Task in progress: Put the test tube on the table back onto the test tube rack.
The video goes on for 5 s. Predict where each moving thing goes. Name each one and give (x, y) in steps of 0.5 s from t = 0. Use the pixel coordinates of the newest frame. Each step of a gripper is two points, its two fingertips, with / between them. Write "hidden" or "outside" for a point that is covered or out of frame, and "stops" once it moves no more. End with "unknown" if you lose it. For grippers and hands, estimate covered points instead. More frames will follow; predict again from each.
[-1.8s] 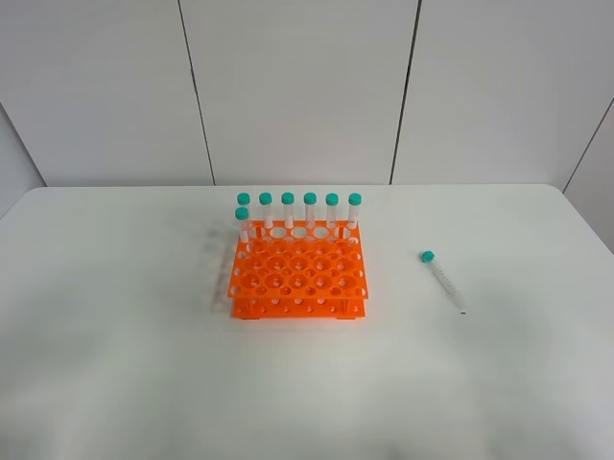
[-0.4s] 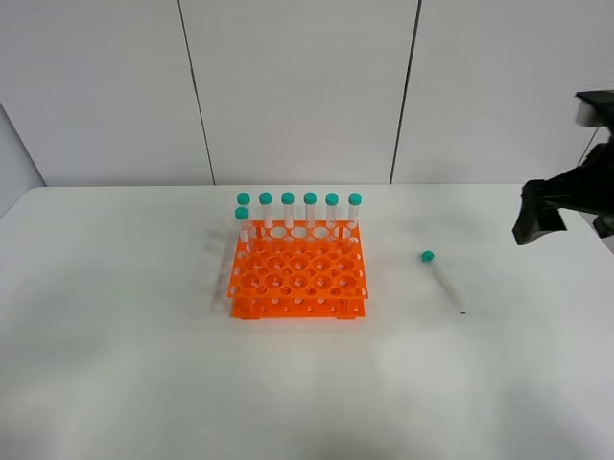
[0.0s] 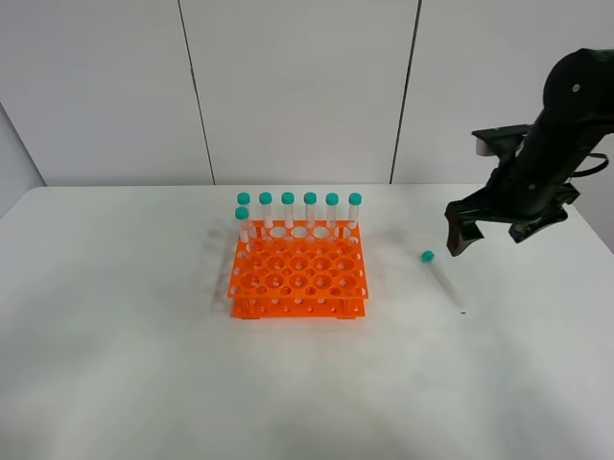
clear test tube with green cap: (443, 280) (443, 280) (443, 280) (443, 280) (443, 280) (443, 280) (454, 261) (445, 239) (427, 224) (381, 226) (349, 240)
right gripper: (454, 255)/(516, 241) (465, 250)/(527, 239) (445, 269)/(502, 256) (429, 285)/(483, 275) (424, 296)/(477, 287) (435, 297)/(469, 291) (455, 279)/(467, 276) (447, 265)/(456, 258) (429, 255)/(437, 244) (385, 258)/(393, 241) (353, 269)/(360, 254)

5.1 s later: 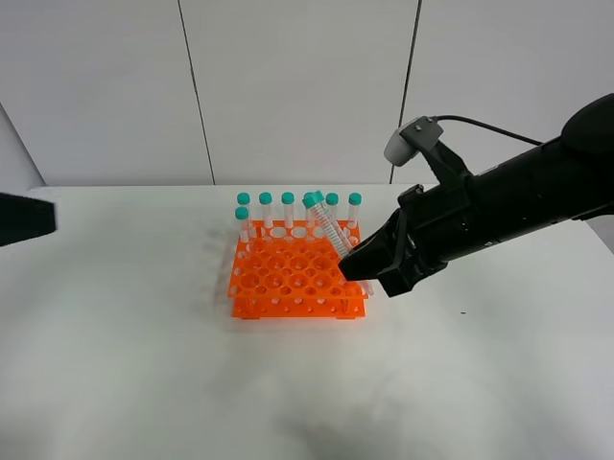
clear test tube with green cap: (340, 243) (333, 243) (329, 241) (327, 242) (326, 243) (327, 245) (327, 246) (325, 245) stops
left gripper: (56, 217)/(34, 233) (193, 147)/(165, 177) (284, 170)/(250, 197) (335, 191)/(297, 212) (333, 189)/(298, 209) (330, 191)/(299, 207) (327, 192)/(301, 205) (324, 193)/(304, 203) (319, 193)/(307, 201) stops
right gripper: (343, 272)/(351, 258) (336, 272)/(344, 256) (331, 272)/(339, 256) (330, 273)/(338, 256) (329, 275)/(338, 257) (330, 276)/(339, 259) (331, 278)/(339, 260) (329, 276)/(338, 259) (318, 277)/(344, 244) (354, 243)/(384, 200) (447, 212)/(497, 184)

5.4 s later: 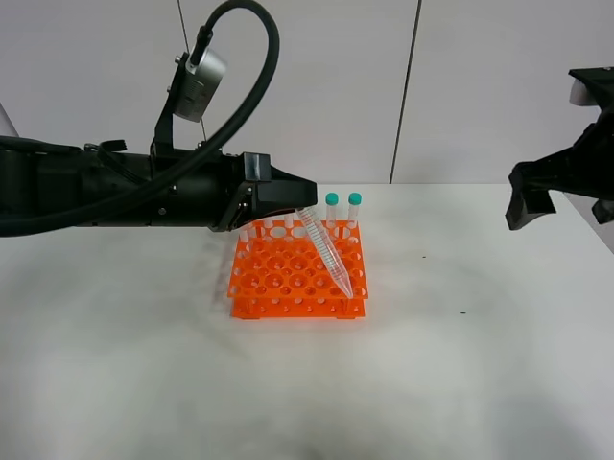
clear test tube with green cap: (321, 242) (321, 242) (321, 242) (319, 231) (317, 215) (302, 197) (231, 166) (249, 192) (261, 202) (265, 206) (267, 216)
left gripper: (317, 194)/(309, 199) (317, 194)/(309, 199) (317, 194)/(309, 199) (312, 178)/(304, 185) (306, 159)/(298, 166) (291, 138)/(283, 147) (237, 125)/(221, 119) (262, 160)/(246, 149) (276, 173)/(261, 164) (281, 178)/(266, 171) (282, 187)/(269, 180)
right gripper: (511, 228)/(600, 222) (548, 337)/(612, 337) (592, 379)/(612, 385) outside outside outside outside outside outside outside outside

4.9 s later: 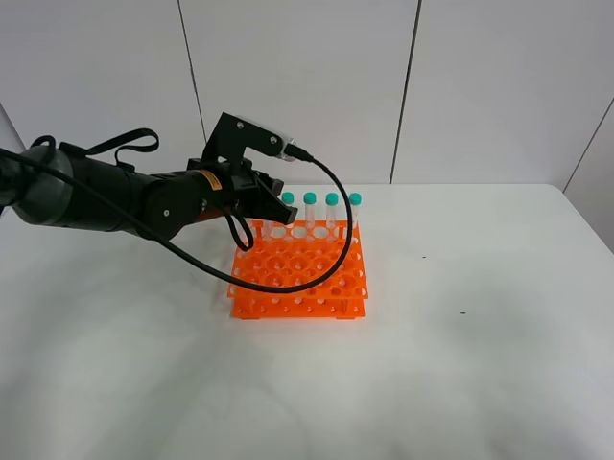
clear test tube with green cap: (267, 215) (267, 222) (267, 226) (267, 229) (267, 236) stops
left gripper: (282, 186)/(269, 178) (282, 192)/(269, 185) (281, 197)/(268, 190) (279, 200)/(267, 194) (278, 207)/(266, 202) (279, 211)/(267, 206) (280, 214)/(267, 208) (284, 207)/(263, 199) (283, 184)/(260, 171) (238, 232)/(196, 214) (163, 271)/(107, 260)

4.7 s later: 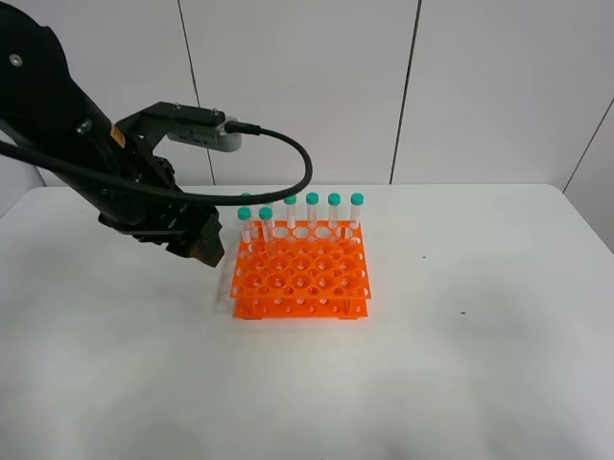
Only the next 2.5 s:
left gripper: (215, 263)/(163, 241) (137, 275)/(79, 269) outside outside outside outside

